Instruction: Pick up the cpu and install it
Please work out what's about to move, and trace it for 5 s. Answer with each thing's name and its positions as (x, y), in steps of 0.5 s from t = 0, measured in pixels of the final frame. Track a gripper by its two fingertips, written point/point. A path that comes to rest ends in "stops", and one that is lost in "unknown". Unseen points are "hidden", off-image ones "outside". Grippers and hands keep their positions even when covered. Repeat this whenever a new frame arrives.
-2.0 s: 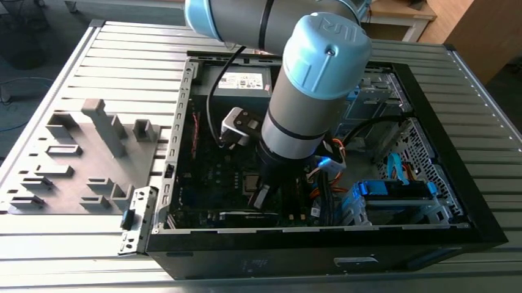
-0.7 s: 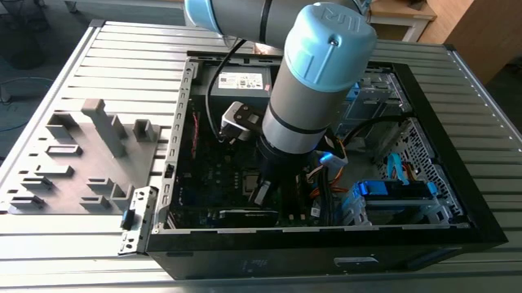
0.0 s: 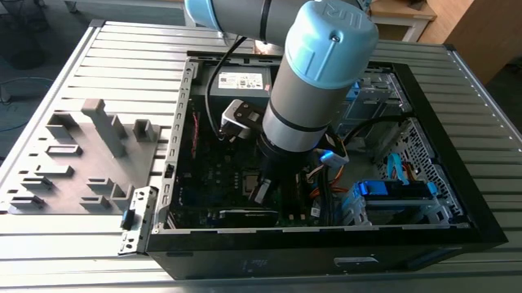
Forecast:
gripper: (265, 196)/(264, 196) (265, 196)/(264, 196) (265, 194)/(264, 194) (265, 193)/(264, 193) (265, 191)/(265, 191) (265, 189)/(265, 189) (265, 187)/(265, 188) (265, 186)/(265, 186) (265, 184)/(265, 184) (265, 182)/(265, 182) (265, 179)/(265, 180)

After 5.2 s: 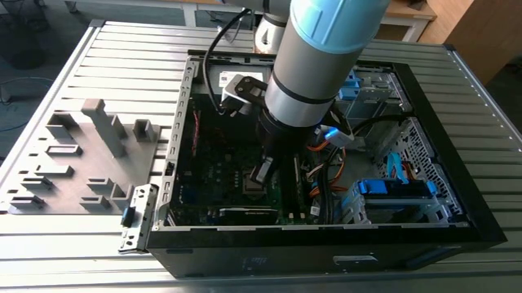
gripper: (265, 179)/(265, 179) (265, 176)/(265, 176) (265, 172)/(265, 172) (265, 165)/(265, 165) (264, 158)/(264, 159) (264, 153)/(264, 153) (264, 149)/(264, 150) stops

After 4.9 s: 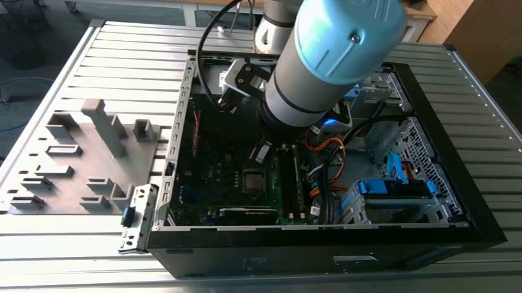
gripper: (264, 147)/(264, 147) (264, 145)/(264, 145) (265, 145)/(265, 145) (267, 144)/(267, 144) (267, 144)/(267, 144) (267, 144)/(267, 144) (267, 143)/(267, 144) (267, 141)/(267, 141) (268, 139)/(268, 139) (268, 136)/(268, 136) (270, 134)/(270, 134)

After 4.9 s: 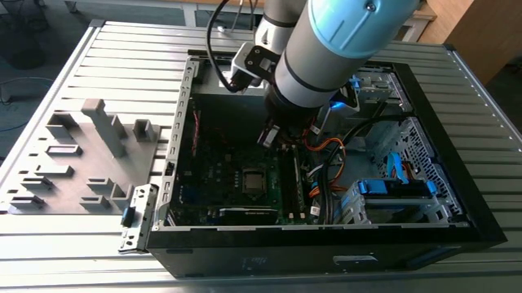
gripper: (269, 134)/(269, 135) (270, 133)/(270, 133) (271, 133)/(271, 133) (271, 133)/(271, 134) (271, 136)/(271, 136) (271, 142)/(271, 143) (271, 149)/(271, 150) (272, 155)/(272, 156) (272, 159)/(272, 159) stops

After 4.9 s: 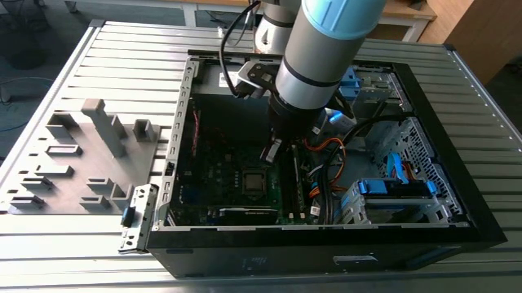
gripper: (272, 162)/(272, 162) (272, 165)/(272, 165) (272, 169)/(272, 169) (272, 173)/(272, 173) (272, 176)/(272, 177) (272, 179)/(271, 179) stops

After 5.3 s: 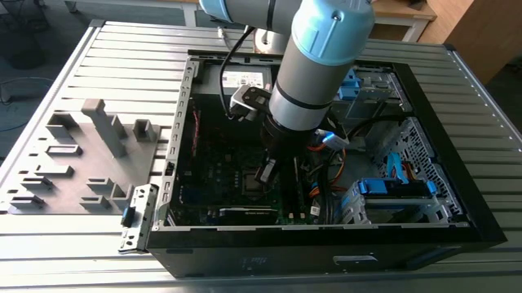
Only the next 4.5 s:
gripper: (268, 182)/(268, 182) (268, 182)/(268, 182) (265, 182)/(265, 182) (264, 182)/(264, 182) (265, 181)/(265, 181) (265, 177)/(265, 177) (265, 175)/(265, 175) (266, 171)/(265, 172) stops

